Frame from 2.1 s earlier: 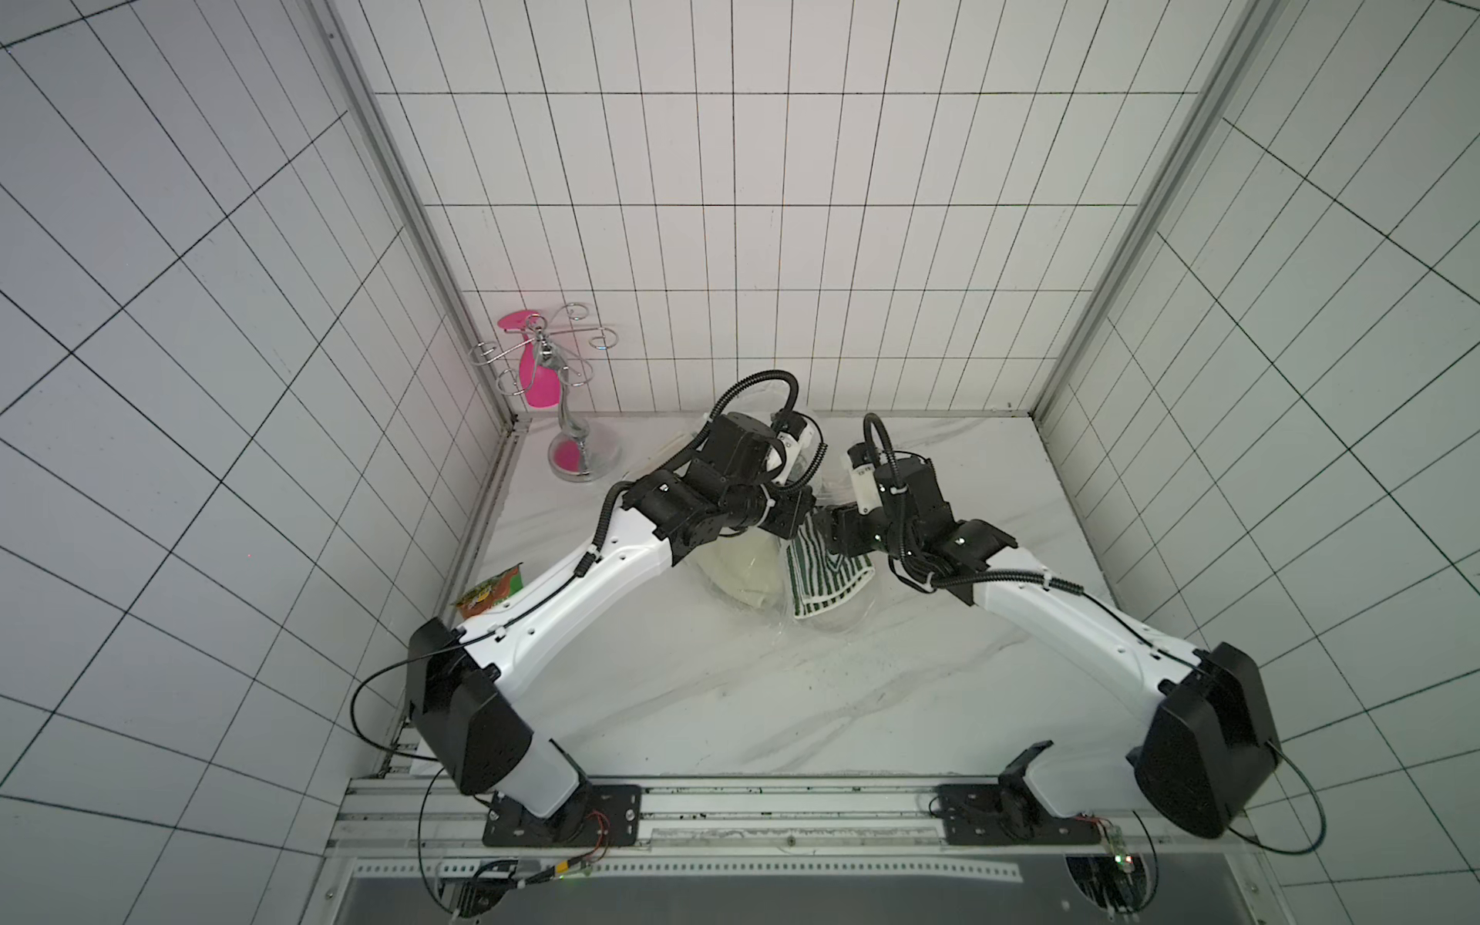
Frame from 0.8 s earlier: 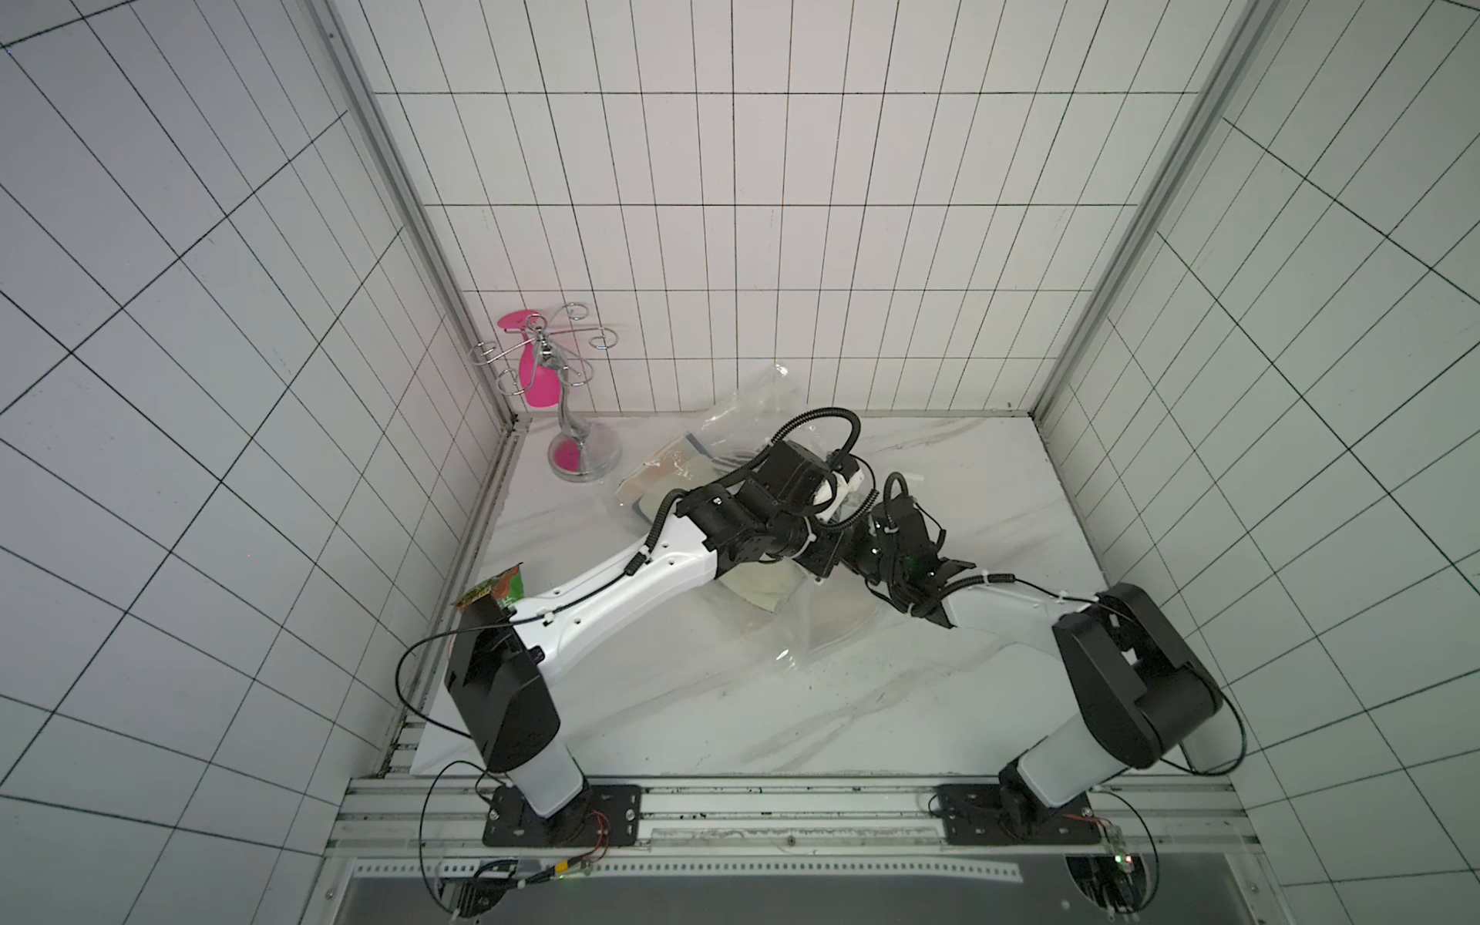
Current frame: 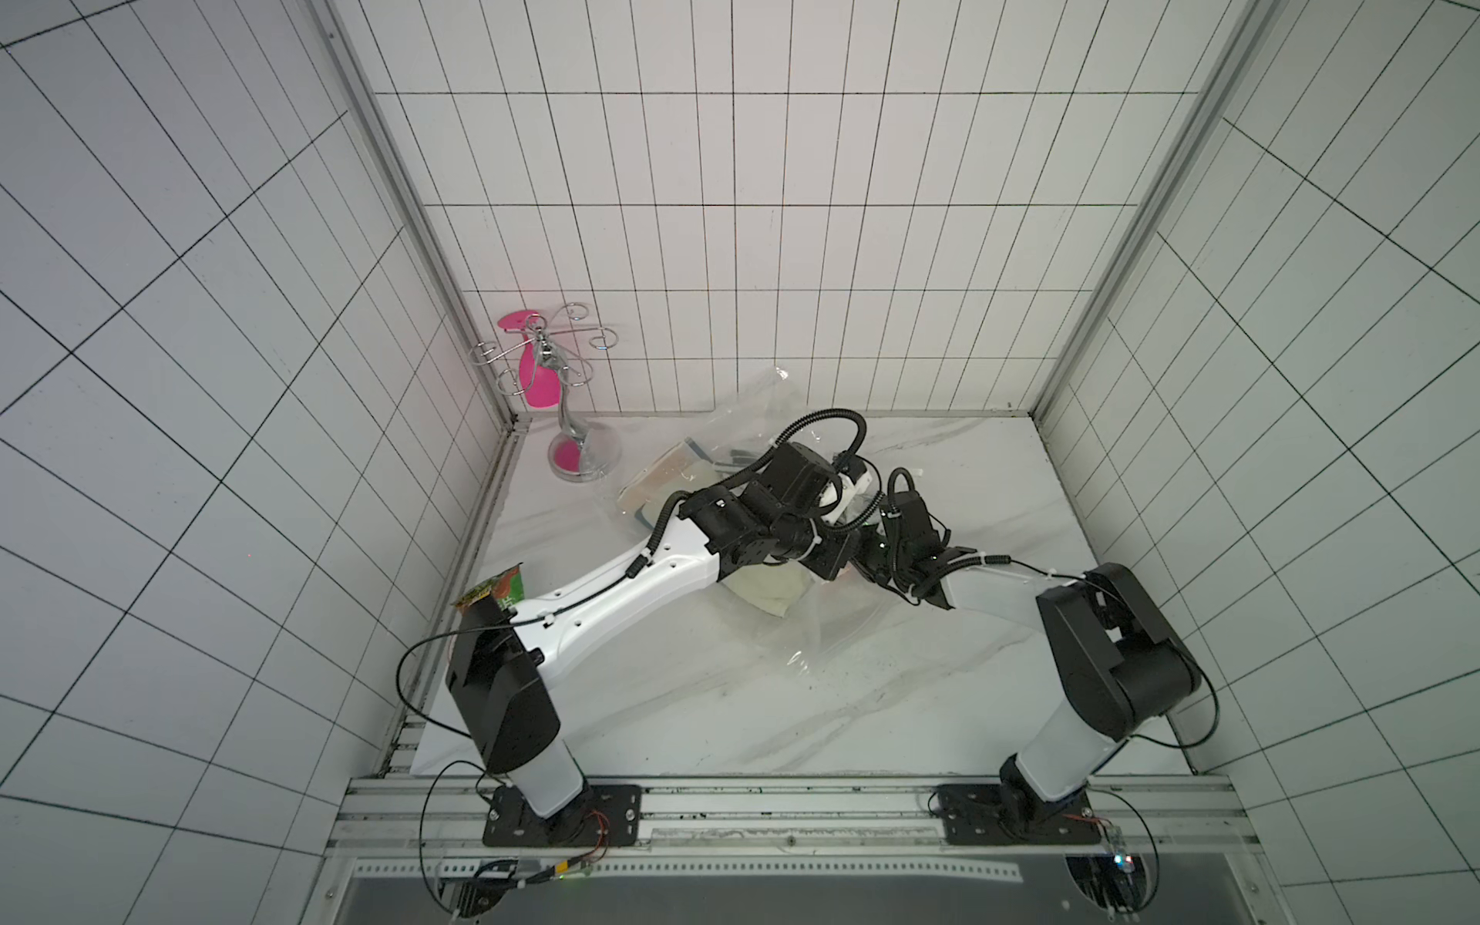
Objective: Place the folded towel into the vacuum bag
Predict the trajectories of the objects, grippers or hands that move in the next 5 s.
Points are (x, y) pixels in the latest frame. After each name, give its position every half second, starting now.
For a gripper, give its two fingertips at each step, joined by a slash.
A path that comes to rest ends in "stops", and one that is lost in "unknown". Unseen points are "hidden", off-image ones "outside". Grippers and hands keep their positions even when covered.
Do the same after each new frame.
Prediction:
green and white striped towel: hidden (782, 504) (786, 510) (789, 513) (785, 506) (781, 498) (785, 499) (798, 505) (791, 506) (798, 517) (818, 536)
clear plastic vacuum bag: (745, 511) (735, 523) (737, 523) (738, 523) (745, 531) (751, 537) (755, 538) (763, 542) (762, 548) (775, 553) (799, 557)
cream folded towel: (719, 534) (710, 546) (710, 549) (710, 553) (715, 557) (720, 560) (721, 560) (727, 561) (730, 562) (734, 558) (740, 551)
robot's left gripper: (856, 551)/(857, 551) (867, 563)/(868, 563) (866, 557)/(867, 558) (874, 560)/(875, 561) (886, 564)/(887, 564) (891, 566)/(892, 566) (871, 545)/(889, 554) (805, 498)/(831, 506) (736, 574)/(762, 573) (698, 624)/(723, 614) (702, 579)/(725, 568)
robot's right gripper: (831, 536)/(847, 553) (820, 523)/(822, 524) (837, 534)/(839, 535) (855, 533)/(876, 554) (845, 532)/(851, 540) (836, 486)/(841, 489) (849, 505)/(872, 523) (936, 569)/(967, 594) (824, 472)/(854, 478) (835, 521)/(859, 534) (843, 588)/(866, 606)

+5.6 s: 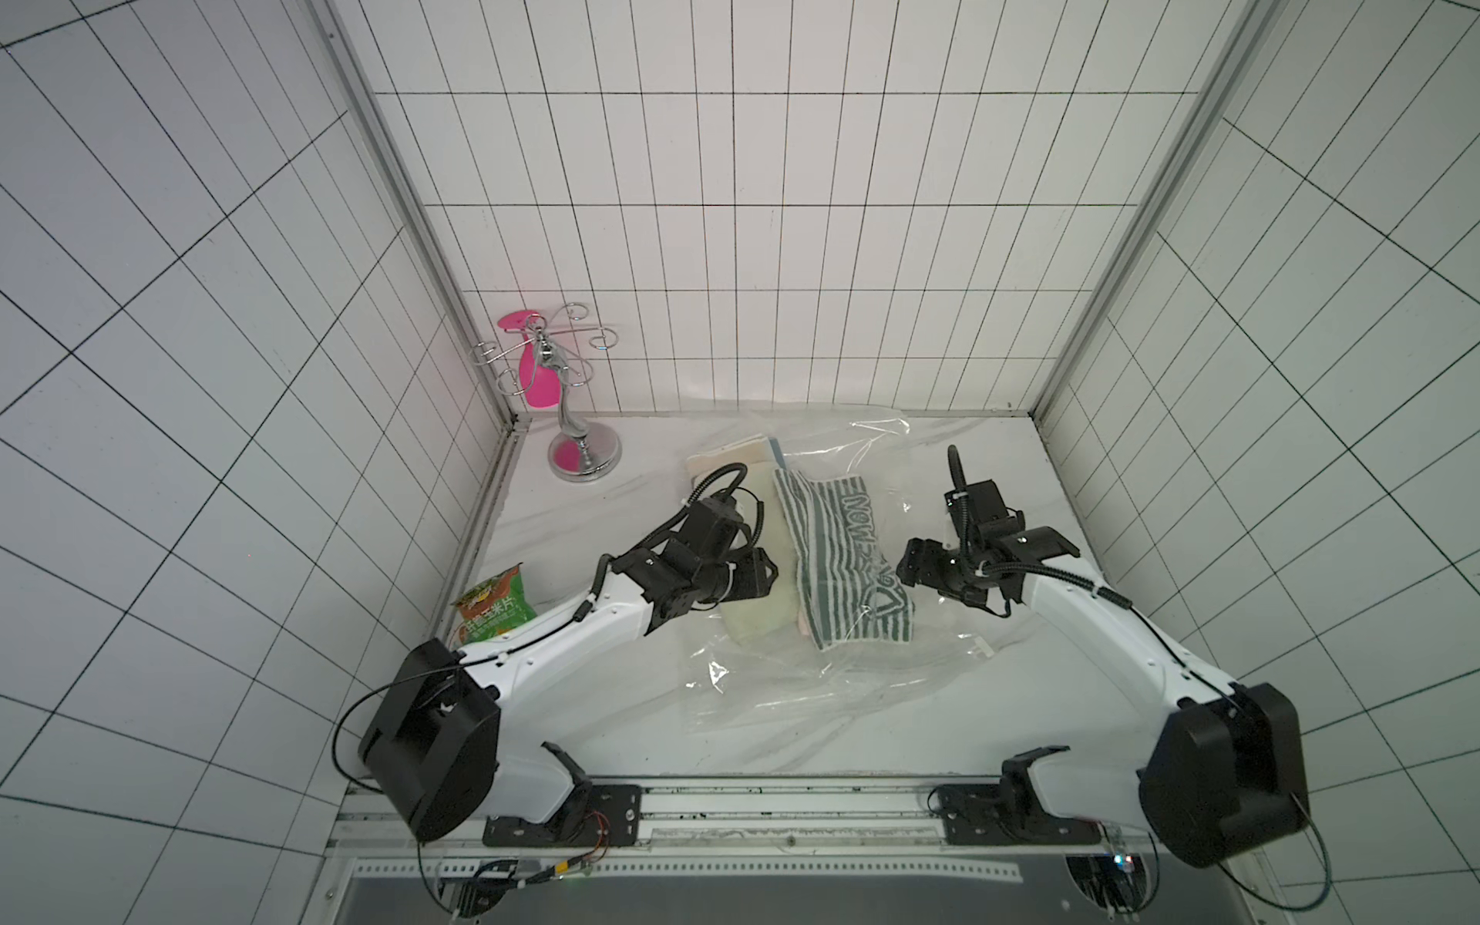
green and white striped towel: (842, 557) (826, 547) (811, 537) (800, 530) (799, 533) (804, 538) (814, 533) (799, 503) (788, 506) stops
clear plastic vacuum bag: (828, 562) (815, 553) (802, 543) (792, 536) (789, 530) (792, 524) (799, 517) (783, 490) (768, 491) (760, 492) (756, 493)
cream folded towel: (747, 543) (736, 532) (725, 521) (716, 513) (715, 515) (721, 522) (731, 528) (726, 503) (717, 504) stops
robot's left gripper: (747, 575)/(773, 571) (745, 581)/(765, 574) (721, 553)/(745, 548) (804, 609)/(833, 628) (828, 651)/(847, 691) (838, 614)/(856, 663) (851, 601)/(851, 601) (793, 530)/(794, 531) (764, 517)/(764, 518) (757, 527)/(757, 528) (754, 530)/(755, 530)
robot's right gripper: (898, 571)/(942, 585) (889, 602)/(921, 618) (859, 586)/(891, 607) (897, 632)/(924, 657) (885, 627)/(886, 629) (899, 578)/(900, 580) (906, 547)/(906, 550) (912, 504)/(925, 520) (894, 549)/(920, 528) (846, 535)/(858, 509) (837, 513)/(848, 487)

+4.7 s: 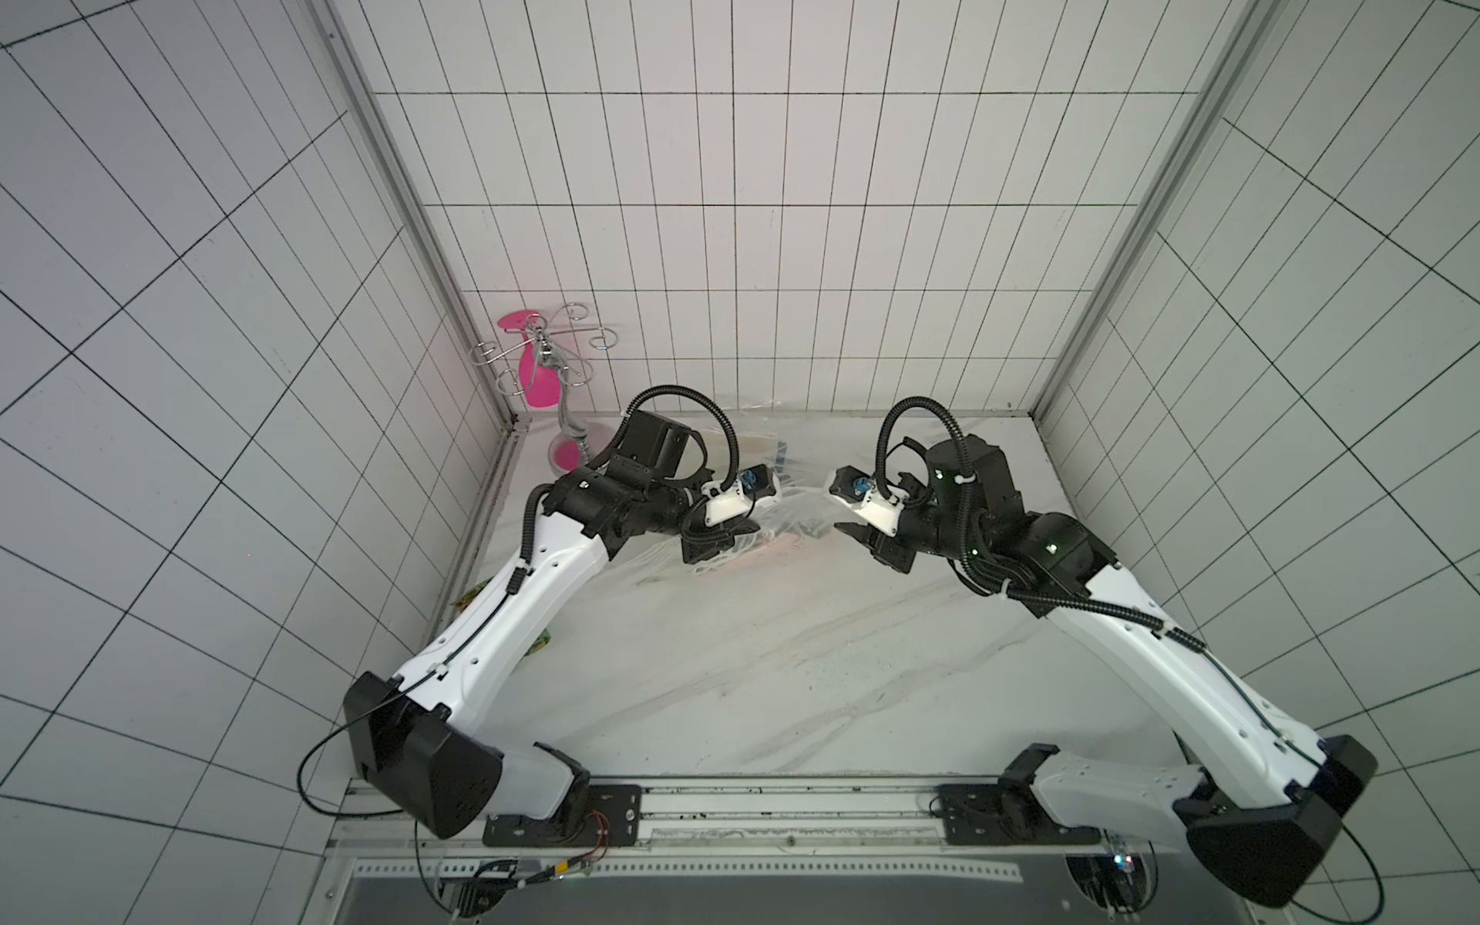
clear plastic vacuum bag: (756, 493) (755, 493) (751, 494) (744, 500) (738, 506) stops
cream folded towel: (708, 504) (708, 504) (705, 506) (698, 513) (691, 523) stops
robot's left gripper: (757, 528)/(757, 528) (752, 528)/(753, 529) (753, 522)/(753, 523) (770, 480)/(783, 517) (817, 486)/(830, 523) (806, 487)/(816, 512) (809, 490)/(817, 515) (814, 502)/(816, 508) (814, 507)/(815, 512) (811, 513)/(813, 518) (811, 520)/(813, 525)
robot's right gripper: (837, 525)/(847, 499) (847, 496)/(863, 465) (831, 491)/(832, 490) (829, 492)/(830, 491) (817, 509)/(818, 508) (818, 509)/(819, 509) (817, 510)/(817, 509) (816, 511)/(816, 510) (812, 520)/(819, 506) (812, 526)/(816, 512) (809, 536)/(813, 523)

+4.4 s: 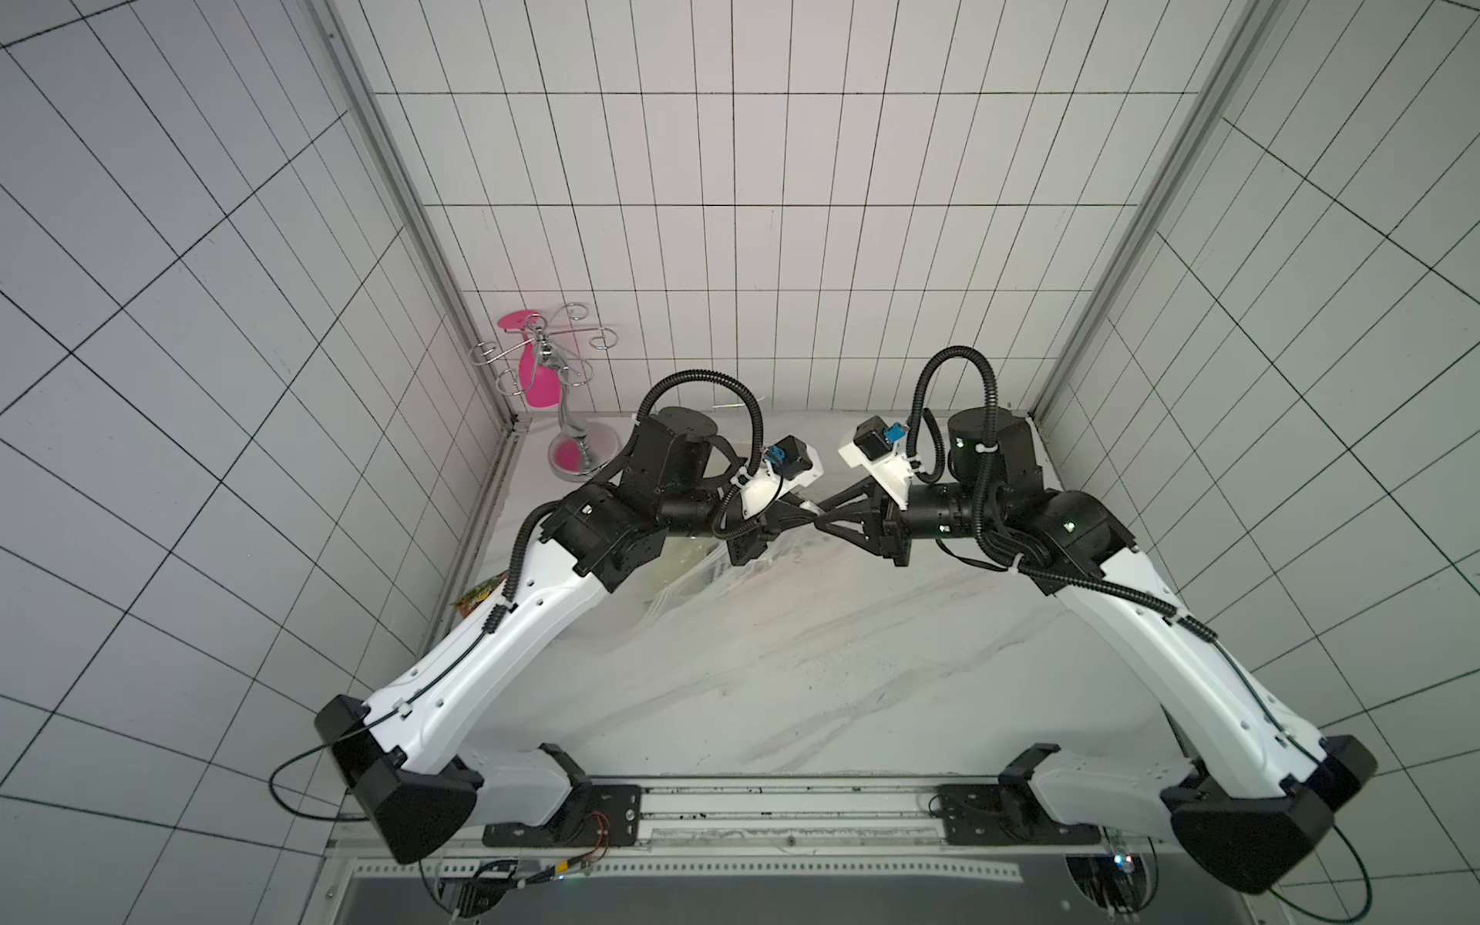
green and white striped towel: (768, 511) (769, 514) (770, 516) (770, 516) (772, 517) (782, 524) (784, 538) (784, 548) stops
clear plastic vacuum bag: (733, 511) (735, 514) (735, 516) (735, 516) (737, 517) (746, 524) (751, 531) (754, 536) stops
cream folded towel: (687, 525) (687, 526) (687, 527) (687, 527) (688, 528) (697, 530) (703, 535) (705, 539) stops
robot's left gripper: (811, 511)/(813, 516) (811, 518)/(813, 523) (810, 521)/(812, 526) (809, 519)/(812, 529) (813, 522)/(815, 527) (824, 532)/(825, 537) (831, 540)/(832, 546) (835, 546)/(836, 551) stops
robot's right gripper: (814, 523)/(818, 510) (811, 536)/(814, 524) (810, 528)/(810, 527) (810, 530)/(810, 529) (811, 531)/(811, 530) (820, 544)/(820, 543) (828, 558)/(829, 557) (836, 556)/(837, 555) (840, 557)/(840, 556) (844, 554)/(845, 553) (851, 559)/(852, 559)

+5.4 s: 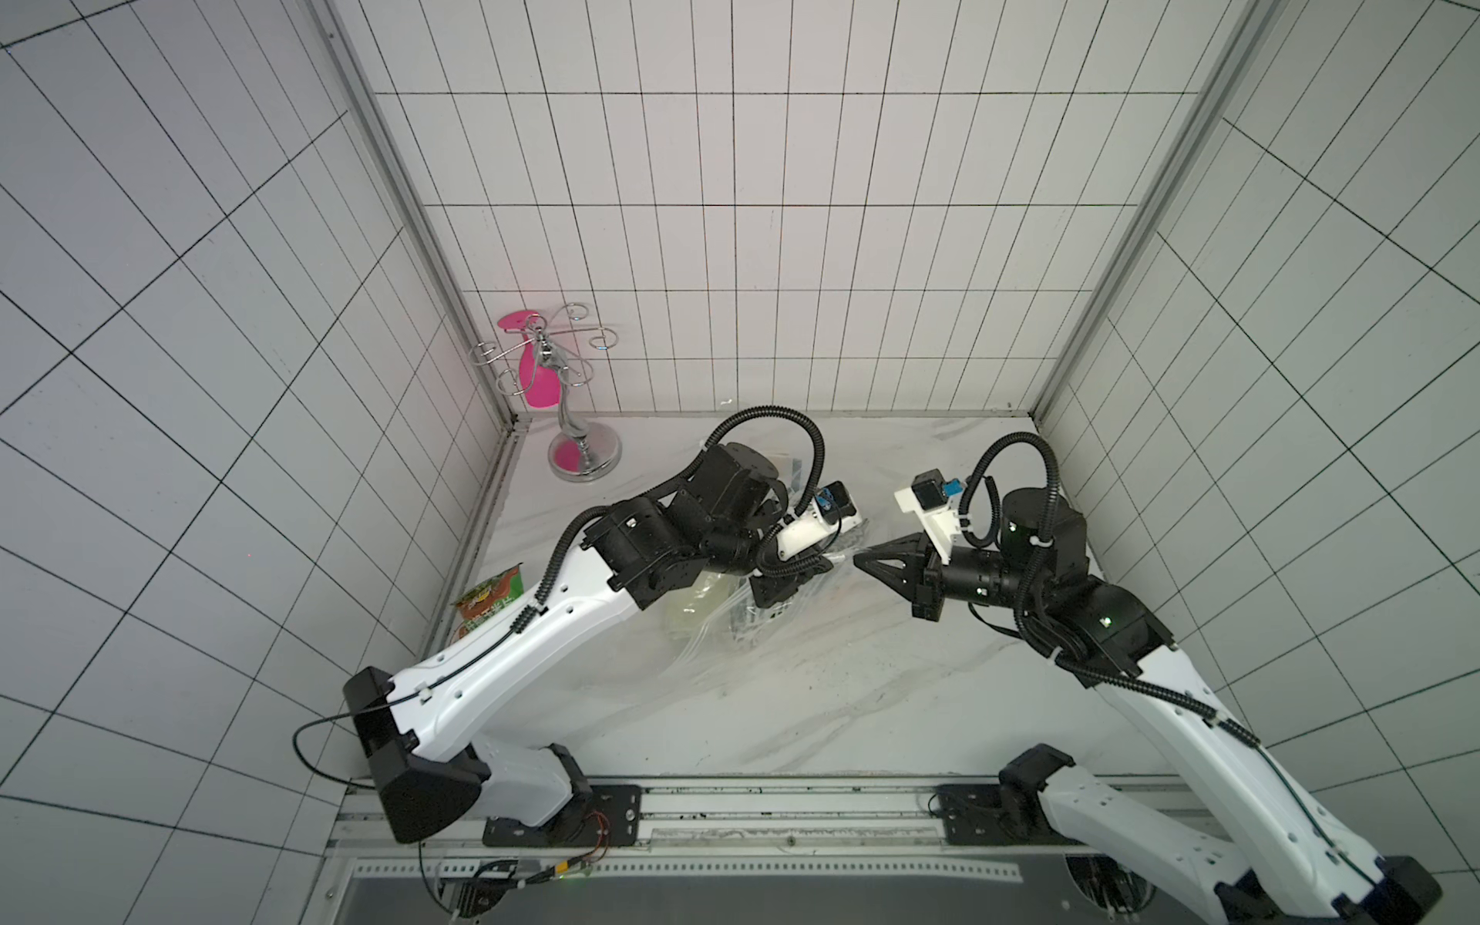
robot's left gripper: (824, 561)/(826, 566) (822, 564)/(825, 569) (799, 563)/(809, 583) (792, 582)/(793, 583) (792, 589)/(793, 590) (793, 590)/(793, 591) (786, 558)/(799, 594) (815, 556)/(823, 594) (819, 564)/(824, 602) (821, 579)/(821, 583) (820, 584)/(820, 589)
robot's right gripper: (856, 556)/(856, 555) (843, 562)/(843, 561) (837, 560)/(838, 559) (839, 583)/(842, 574) (830, 586)/(834, 570) stops

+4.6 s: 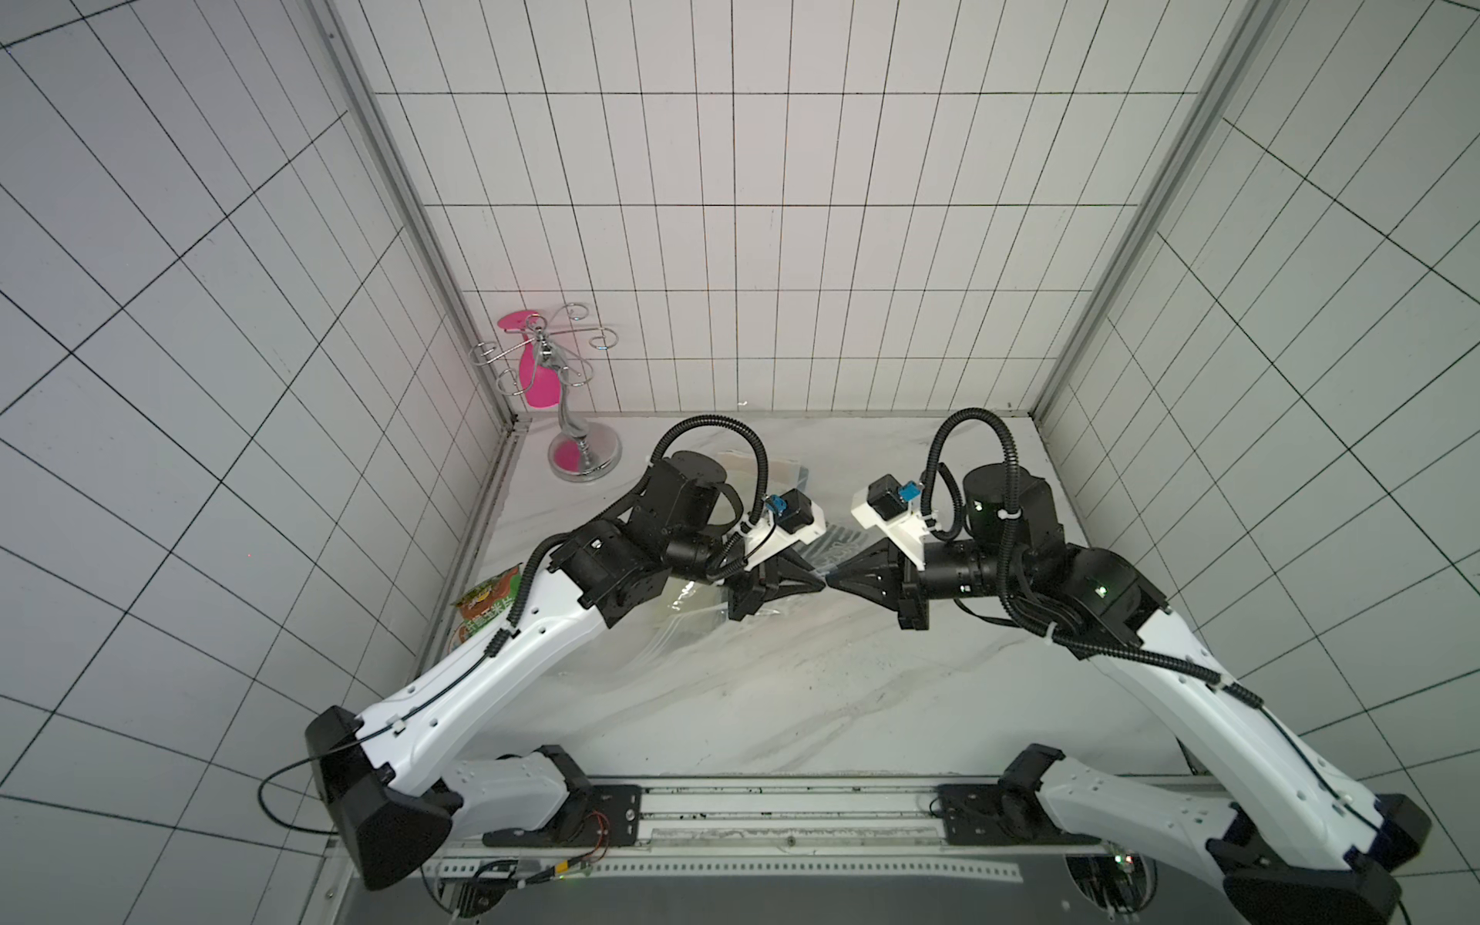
robot's left gripper: (820, 579)/(821, 583) (820, 584)/(821, 589) (823, 590)/(824, 595) (821, 592)/(822, 597) (829, 591)/(830, 596) (817, 599)/(818, 603) (812, 602)/(813, 607) (770, 636)/(771, 640) (772, 636)/(773, 640) (780, 636)/(782, 641) (798, 623)/(799, 628)
robot's right gripper: (827, 580)/(827, 579) (831, 579)/(831, 579) (838, 586)/(838, 585) (840, 587)/(840, 587) (849, 585)/(849, 585) (851, 589)/(851, 588) (862, 587)/(862, 586) (845, 628)/(849, 600) (814, 636)/(824, 598) (800, 611)/(800, 610) (823, 604)/(824, 602)

